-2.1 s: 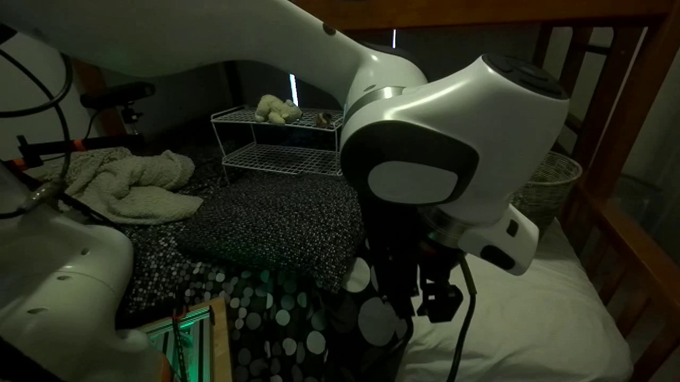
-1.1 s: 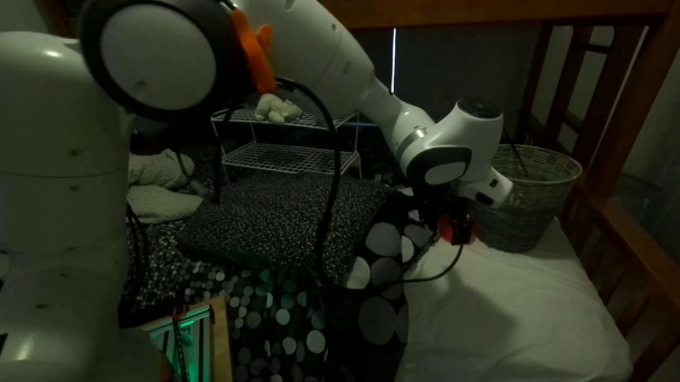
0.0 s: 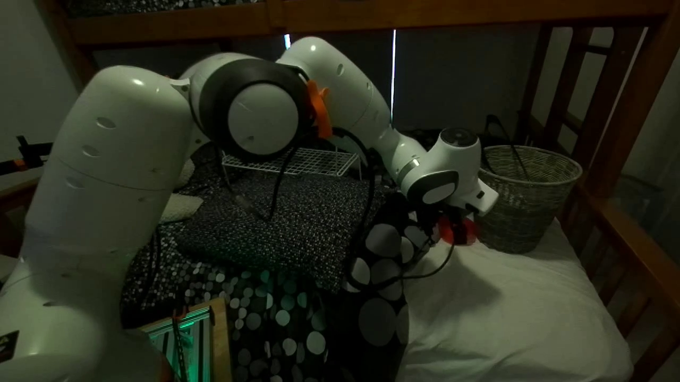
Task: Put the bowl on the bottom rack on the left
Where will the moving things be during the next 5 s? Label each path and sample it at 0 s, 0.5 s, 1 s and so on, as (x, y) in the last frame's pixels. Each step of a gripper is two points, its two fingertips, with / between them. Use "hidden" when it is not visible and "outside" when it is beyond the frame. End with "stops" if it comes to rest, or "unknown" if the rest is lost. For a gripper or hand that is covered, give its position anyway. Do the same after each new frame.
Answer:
red bowl: (458, 230) (458, 230) (458, 230) (457, 231) (453, 232) (438, 216) (419, 193) (401, 166) (374, 152) (361, 155) (356, 155)
gripper: (458, 243)/(450, 217) (459, 252)/(452, 228) (464, 247)/(455, 226) (462, 242)/(458, 234) (458, 240)/(457, 239) (448, 215)/(447, 214) (431, 196)/(431, 195) (413, 169)/(413, 168) (384, 151)/(384, 151) (368, 158)/(368, 158) (365, 158)/(364, 158)

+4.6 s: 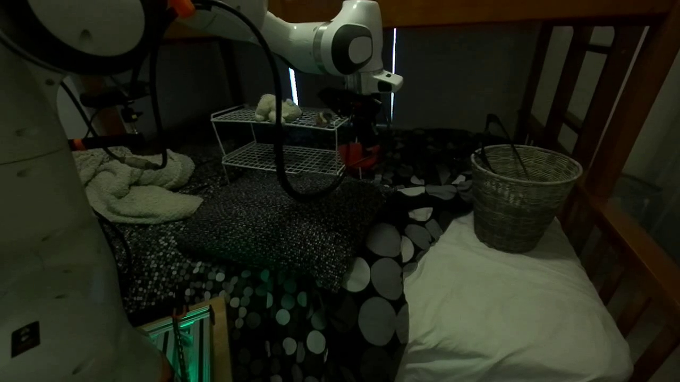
red bowl: (359, 156) (352, 154) (330, 149) (305, 144) (297, 143) (296, 153) (306, 157) (310, 154) (313, 157) (317, 159) (318, 162)
gripper: (369, 158)/(368, 158) (358, 159)/(358, 158) (338, 153)/(337, 153) (312, 150)/(312, 149) (303, 148)/(303, 147) (298, 160)/(297, 160) (315, 160)/(314, 159) (318, 159)/(317, 158) (318, 162)/(317, 162) (326, 164)/(325, 163) (330, 162)/(327, 159)

